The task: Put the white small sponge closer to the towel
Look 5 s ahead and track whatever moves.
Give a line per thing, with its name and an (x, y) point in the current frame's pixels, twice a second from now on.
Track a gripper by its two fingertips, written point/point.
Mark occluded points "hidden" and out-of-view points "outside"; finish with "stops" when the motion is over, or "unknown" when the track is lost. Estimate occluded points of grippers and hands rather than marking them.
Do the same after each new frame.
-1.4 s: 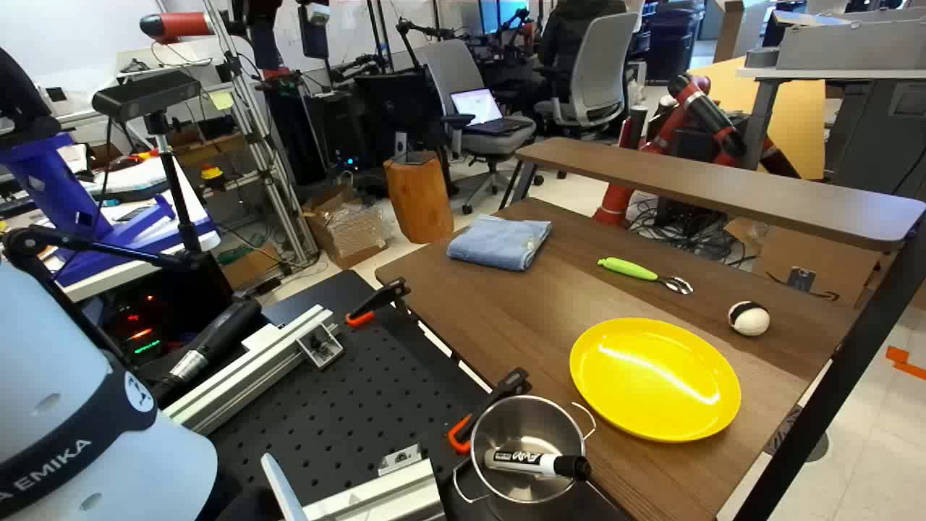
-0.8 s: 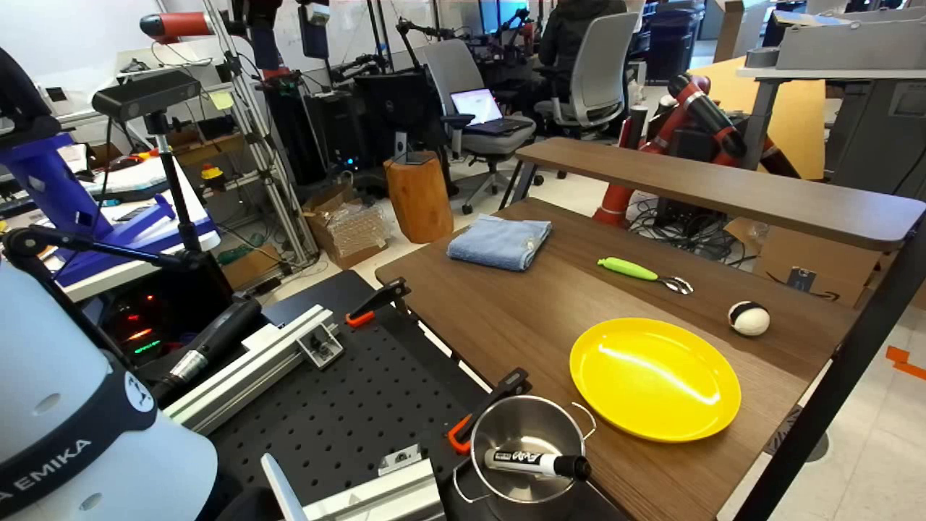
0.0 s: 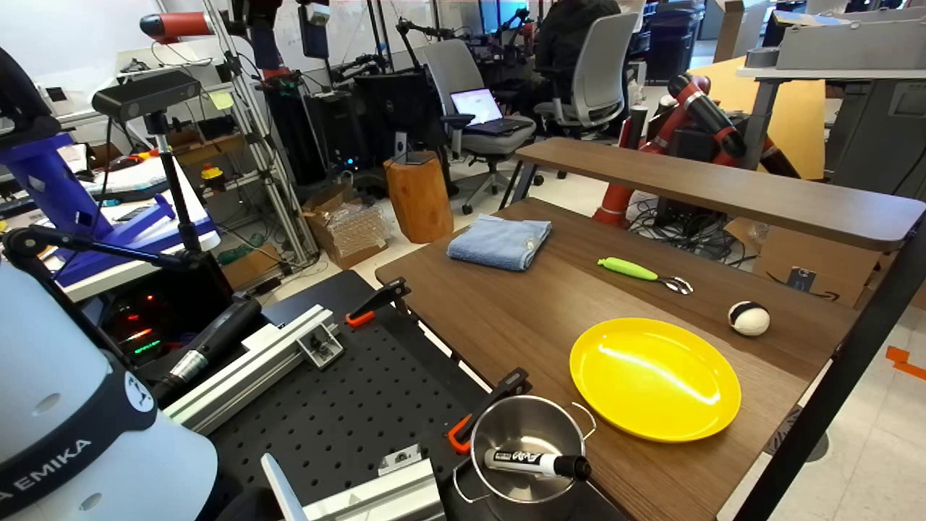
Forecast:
small white sponge with black band: (748, 318) (748, 318) (748, 318) (748, 318) (748, 318) (748, 318) (748, 318) (748, 318) (748, 318) (744, 316) (729, 295)
gripper: (314, 57)/(269, 68) (326, 58)/(280, 70) (413, 68)/(359, 81) (544, 113)/(481, 112) (653, 176)/(586, 161) (741, 232)/(668, 204) (780, 281)/(709, 247) (778, 306)/(716, 269) (767, 328)/(712, 290) (755, 328)/(723, 305) (746, 317)/(733, 308)

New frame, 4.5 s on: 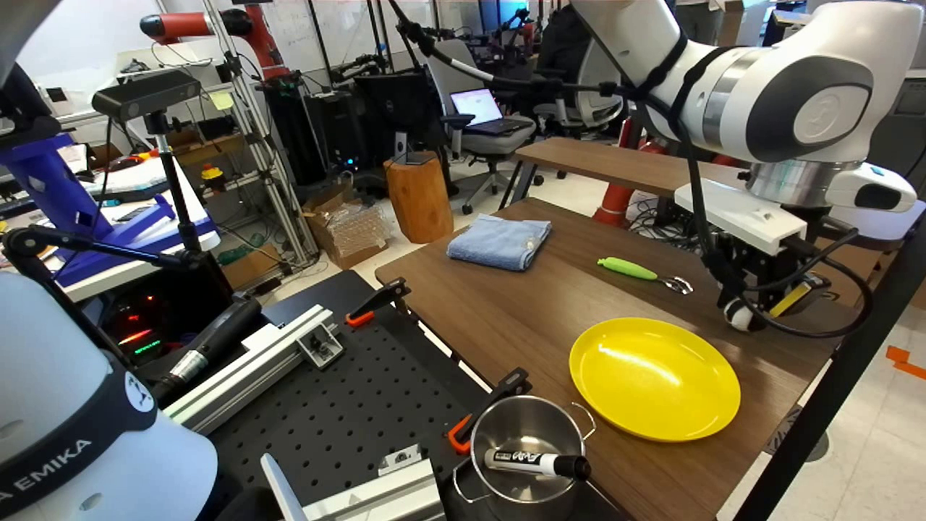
small white sponge with black band: (744, 316) (728, 293) (713, 271) (605, 257) (527, 265) (511, 275) (517, 283) (526, 287) stops
gripper: (754, 328)/(724, 306) (746, 316)/(733, 307) (712, 277)/(700, 270) (610, 259)/(598, 254) (523, 267)/(513, 264) (512, 277)/(502, 275) (518, 288)/(508, 285) (532, 292)/(518, 288) (546, 291)/(509, 282) (542, 268)/(500, 259) (530, 252)/(487, 245)

